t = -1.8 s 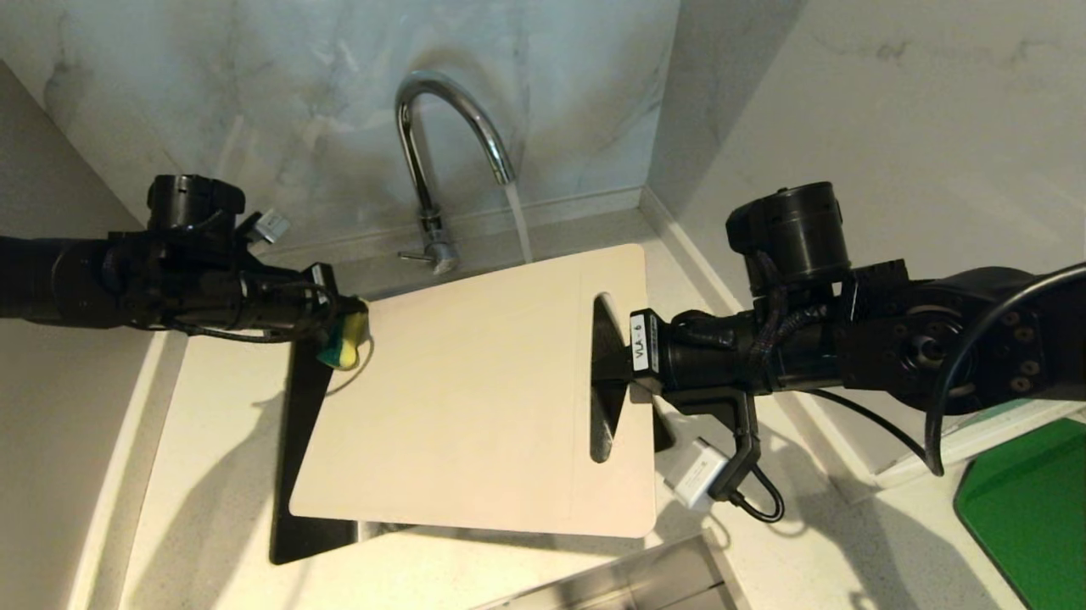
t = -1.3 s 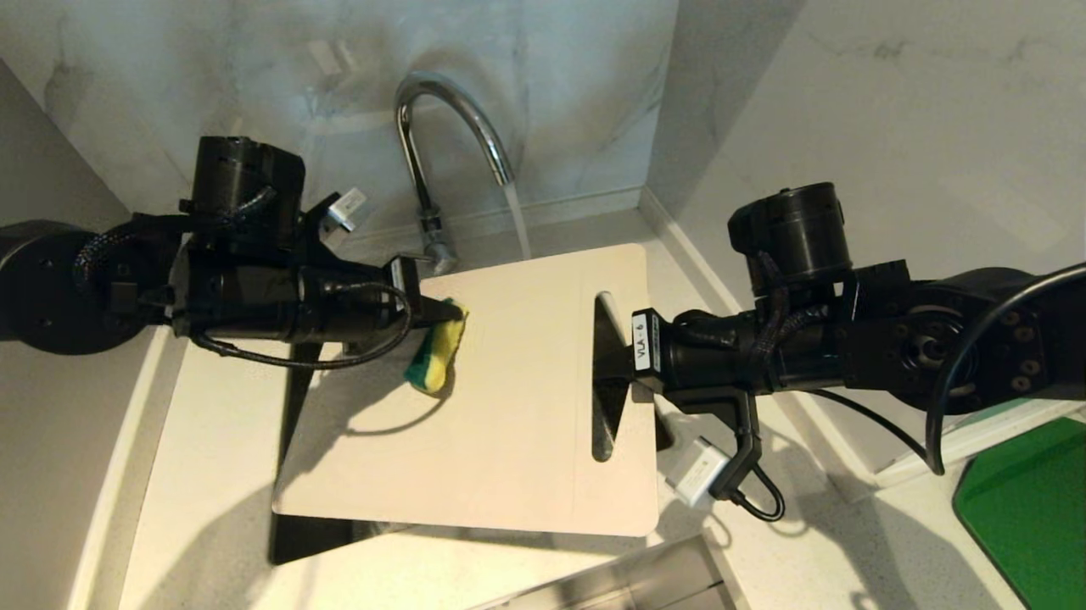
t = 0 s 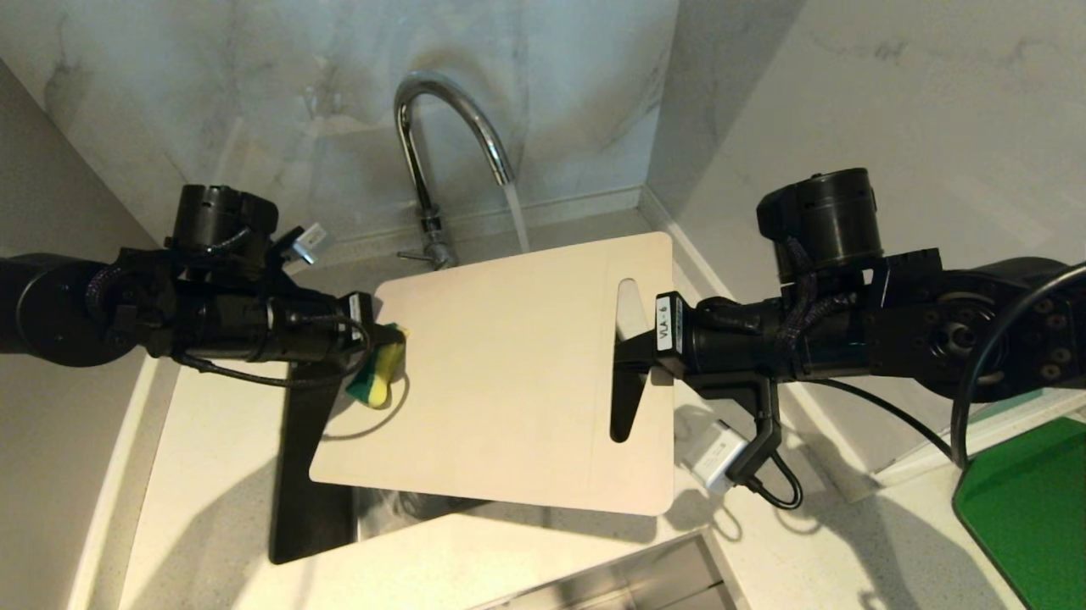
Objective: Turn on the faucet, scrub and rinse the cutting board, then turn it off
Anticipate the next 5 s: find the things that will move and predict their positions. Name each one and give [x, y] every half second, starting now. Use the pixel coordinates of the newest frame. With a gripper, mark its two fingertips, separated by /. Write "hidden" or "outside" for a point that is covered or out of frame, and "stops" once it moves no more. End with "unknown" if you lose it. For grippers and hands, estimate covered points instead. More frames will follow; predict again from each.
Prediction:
yellow and green sponge: [378, 366] [412, 369] [460, 356] [437, 376] [384, 396] [357, 398] [410, 395] [448, 409] [442, 418] [400, 419] [359, 421]
robot's left gripper: [393, 341]/[395, 340] [434, 342]/[436, 341] [480, 326]/[482, 324] [457, 347]/[459, 346] [399, 370]/[400, 370] [364, 371]/[366, 371] [437, 365]/[439, 365] [475, 382]/[477, 382] [476, 396]/[479, 395] [431, 408]/[434, 407] [378, 400]/[379, 399]

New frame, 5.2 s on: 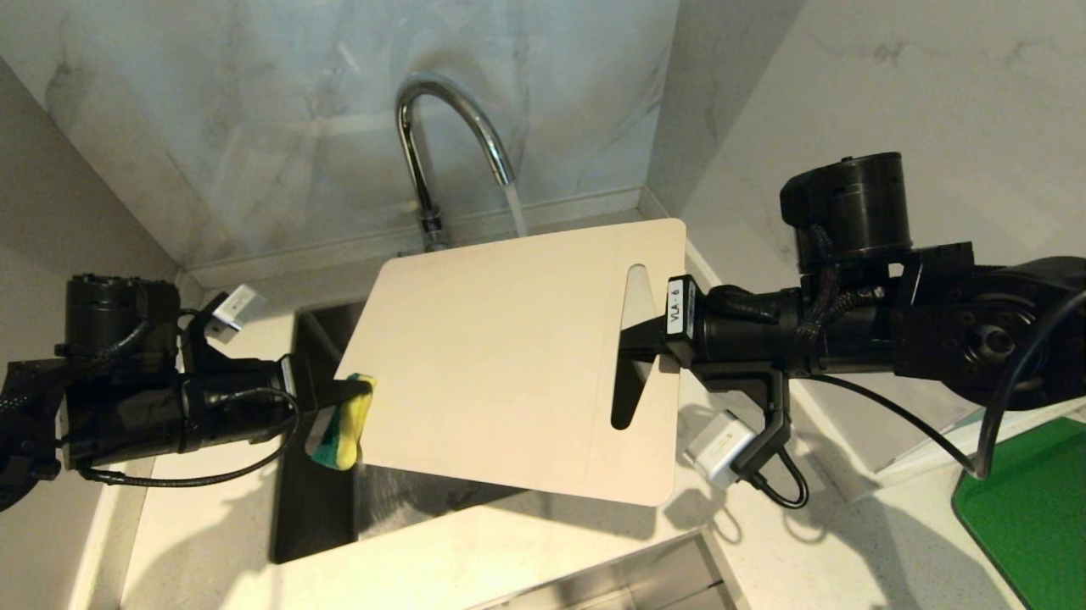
beige cutting board: [512, 359] [510, 364] [507, 369] [505, 375] [503, 383] [501, 390] [496, 385] [493, 377] [493, 369] stops
yellow and green sponge: [343, 422] [326, 392] [309, 361] [302, 348] [301, 347] [301, 346] [306, 350] stops
robot's left gripper: [361, 394]/[363, 393] [337, 378]/[338, 377] [319, 339]/[320, 337] [307, 316]/[308, 314] [308, 316]/[309, 315] [311, 318]/[312, 317] [318, 325]/[319, 324] stops
robot's right gripper: [608, 349]/[603, 344] [610, 354]/[605, 349] [615, 363]/[610, 359] [603, 375]/[598, 372] [595, 362]/[590, 359] [587, 362]/[582, 360] [575, 355]/[570, 352] stops

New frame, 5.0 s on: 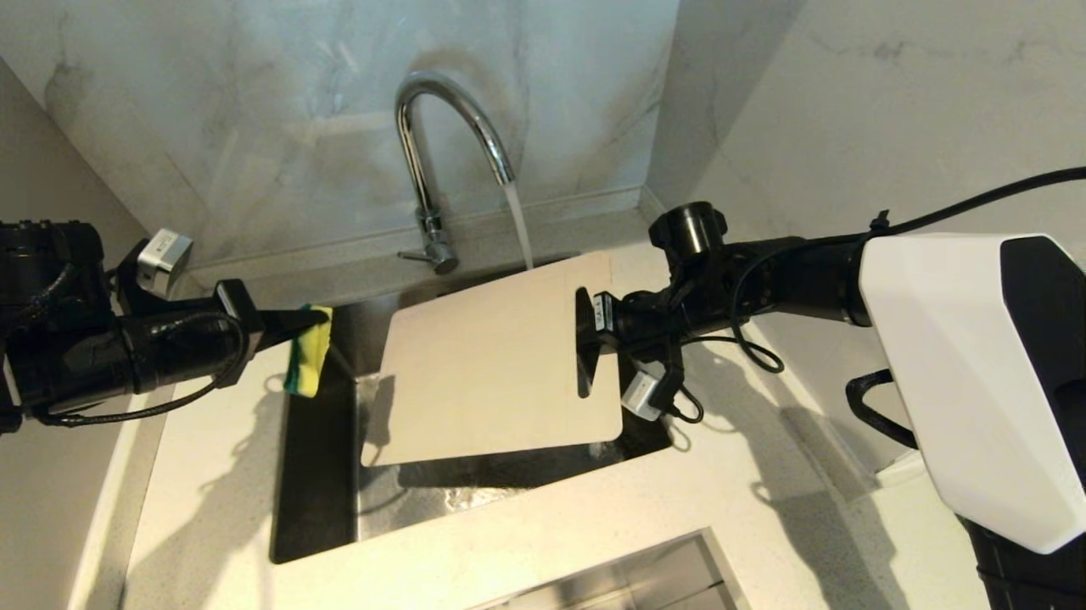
beige cutting board: [497, 364] [521, 349] [522, 348] [521, 348] [495, 363] [464, 382] [450, 389] [437, 396] [453, 396] stops
yellow and green sponge: [309, 351] [309, 351] [308, 349] [307, 347] [308, 348] [318, 353] [384, 338] [443, 325] [412, 353] [377, 378] [329, 393]
robot's left gripper: [318, 325]/[320, 323] [319, 323]/[320, 321] [316, 318]/[317, 316] [318, 320]/[319, 319] [317, 320]/[318, 318] [326, 324]/[327, 323] [398, 275]/[399, 274] [461, 296]/[462, 295] [440, 336]/[441, 335] [392, 358]/[393, 357] [341, 372]/[342, 371]
robot's right gripper: [573, 347]/[569, 345] [594, 336]/[590, 333] [595, 332]/[592, 330] [593, 336]/[589, 334] [572, 347]/[568, 345] [546, 360]/[541, 358] [530, 366]/[525, 363] [525, 364]/[520, 362] [527, 364]/[523, 362] [527, 359]/[522, 357] [528, 353]/[524, 351]

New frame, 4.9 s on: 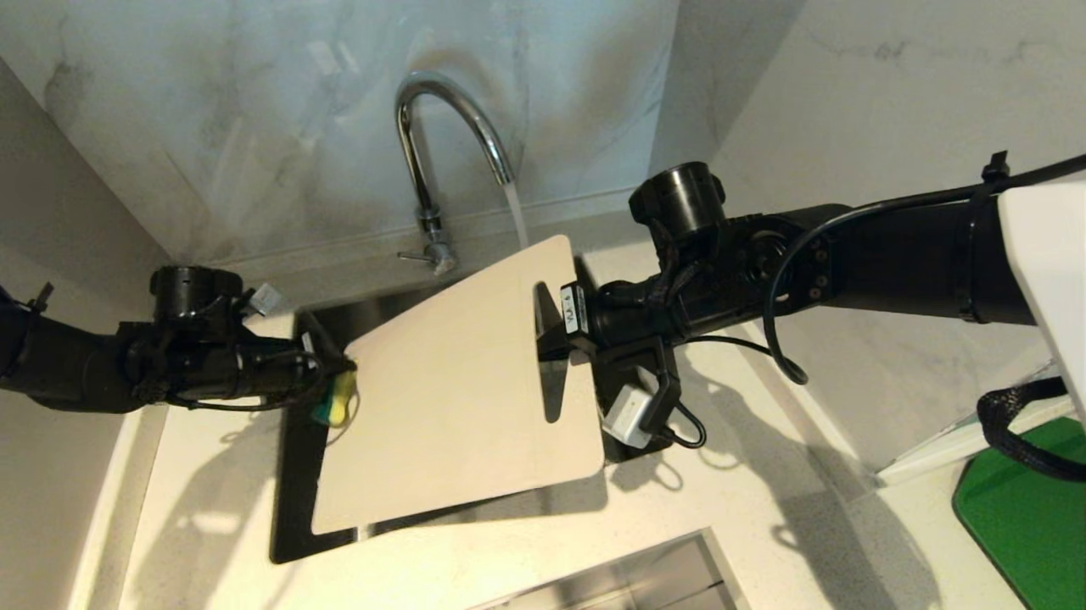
beige cutting board: [462, 393] [452, 385] [441, 381] [441, 380] [447, 375] [445, 368] [442, 366] [440, 363] [440, 359] [447, 355] [455, 351]
yellow and green sponge: [334, 393] [340, 375] [406, 365] [423, 372] [374, 392] [302, 411] [304, 404] [376, 400] [444, 400] [408, 412] [368, 424]
robot's left gripper: [348, 371]/[349, 370] [346, 356]/[347, 355] [430, 333]/[431, 332] [439, 343]/[441, 342] [389, 362]/[391, 361] [312, 385]/[313, 384] [315, 381]/[316, 379] [421, 363]/[422, 362] [464, 364]/[465, 363] [448, 392]/[450, 391] [384, 395]/[385, 394]
robot's right gripper: [528, 354]/[524, 352] [528, 346]/[524, 344] [530, 347]/[525, 345] [531, 343]/[526, 340] [531, 343]/[526, 340] [530, 336]/[525, 333] [531, 336]/[526, 334] [530, 333]/[526, 330] [534, 331]/[530, 328] stops

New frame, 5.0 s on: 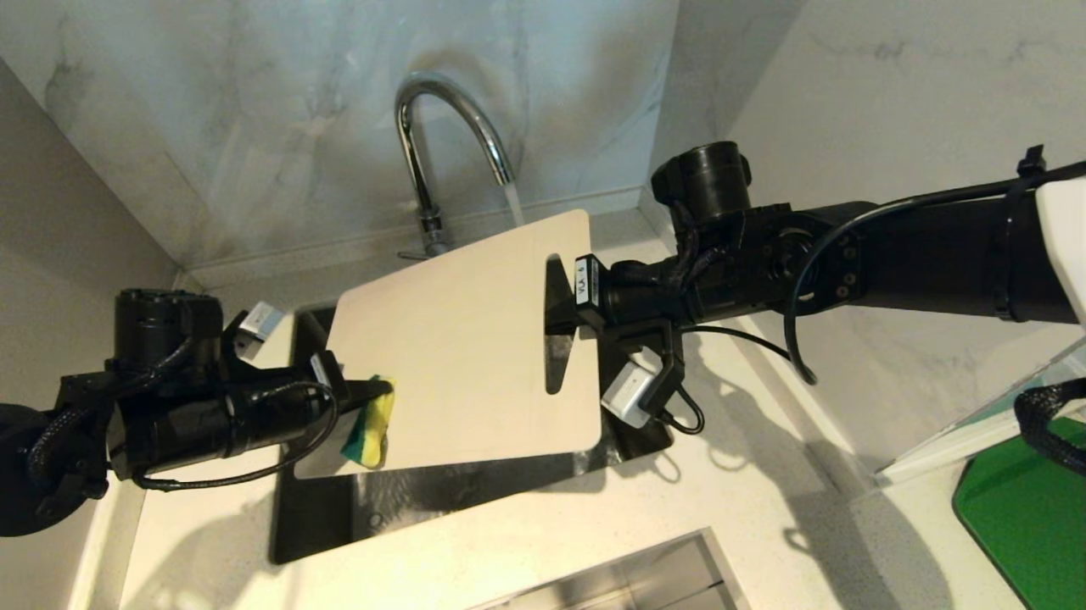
beige cutting board: [455, 351] [450, 344] [451, 342] [443, 355] [469, 365] [509, 381] [548, 410] [606, 408] [671, 393] [713, 381] [708, 374]
yellow and green sponge: [368, 424] [305, 422] [278, 427] [237, 356] [238, 298] [244, 286] [248, 293] [260, 306] [274, 322] [286, 337] [295, 351]
robot's left gripper: [384, 395]/[385, 394] [309, 398]/[310, 397] [281, 404]/[282, 402] [247, 337]/[247, 336] [241, 262]/[242, 260] [254, 257]/[254, 255] [256, 261]/[256, 258] [265, 268]/[266, 266] [273, 279]/[273, 277] [303, 318]/[303, 316] [310, 331]/[311, 329]
robot's right gripper: [536, 326]/[532, 323] [536, 319]/[532, 316] [537, 324]/[533, 320] [544, 339]/[540, 335] [568, 353]/[564, 349] [609, 366]/[604, 362] [650, 402]/[645, 397] [722, 408]/[719, 402] [774, 434]/[772, 426] [796, 391]/[795, 383] [784, 361]/[783, 353]

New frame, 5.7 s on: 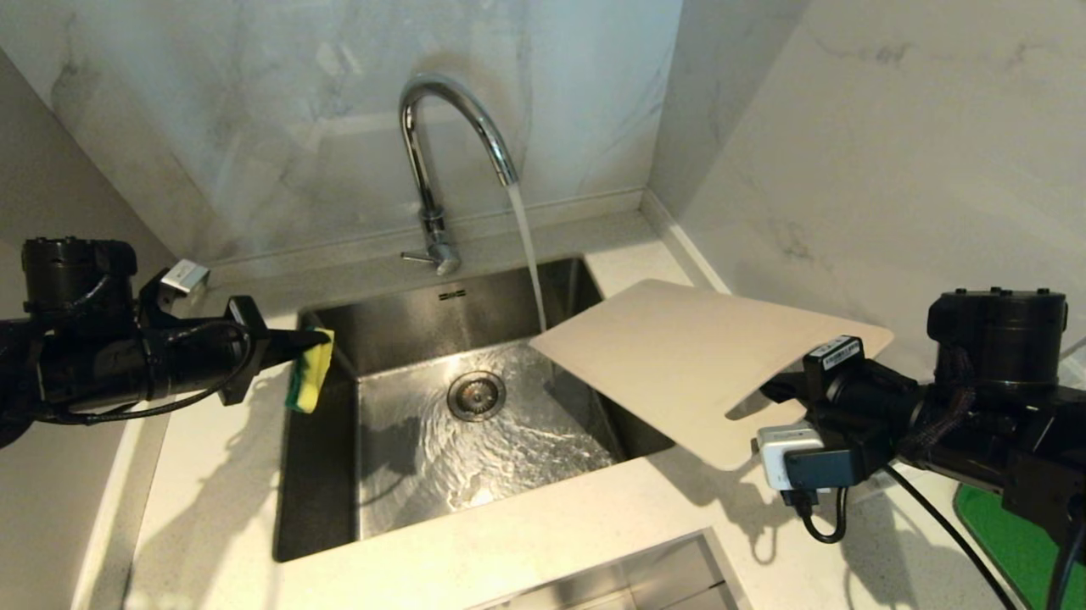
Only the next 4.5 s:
beige cutting board: [701, 364] [708, 385] [712, 408] [713, 426] [718, 436] [708, 451] [702, 468] [698, 478] [686, 477] [682, 481]
yellow and green sponge: [309, 371] [313, 377] [315, 380] [320, 385] [326, 389] [331, 394] [334, 400] [339, 406] [344, 414] [346, 419]
robot's left gripper: [321, 346]/[322, 344] [325, 352]/[326, 350] [329, 355]/[330, 354] [333, 360]/[333, 359] [340, 365]/[341, 363] [346, 372]/[347, 370] [347, 375]/[348, 373] [352, 381]/[353, 380] [355, 388]/[356, 387] [360, 396]/[361, 394]
robot's right gripper: [789, 387]/[787, 379] [806, 414]/[804, 405] [818, 444]/[816, 434] [834, 483]/[829, 467] [817, 522]/[811, 505] [770, 553]/[764, 535] [762, 608]/[756, 587] outside/[743, 606] outside/[721, 600] outside

